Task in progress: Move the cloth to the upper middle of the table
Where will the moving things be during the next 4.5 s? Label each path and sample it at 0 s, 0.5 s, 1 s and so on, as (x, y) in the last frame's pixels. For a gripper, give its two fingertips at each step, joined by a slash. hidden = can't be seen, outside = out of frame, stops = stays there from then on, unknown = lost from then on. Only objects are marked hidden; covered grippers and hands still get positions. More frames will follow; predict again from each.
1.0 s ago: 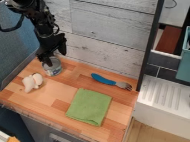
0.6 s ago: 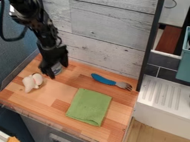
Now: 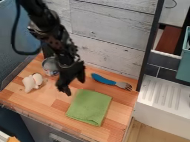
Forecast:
green cloth: (89, 106) (89, 106) (89, 106) (89, 106) (75, 98) (64, 91) (67, 83) (73, 77) (77, 76) (78, 76)
black robot gripper: (69, 95)/(83, 82) (85, 105)/(99, 93) (85, 112)/(99, 100) (85, 113)/(98, 102) (72, 105)/(84, 94) (61, 97)/(72, 86) (65, 89)/(75, 78) (72, 82)/(81, 72) (76, 78)/(85, 67) (74, 71)/(84, 60)

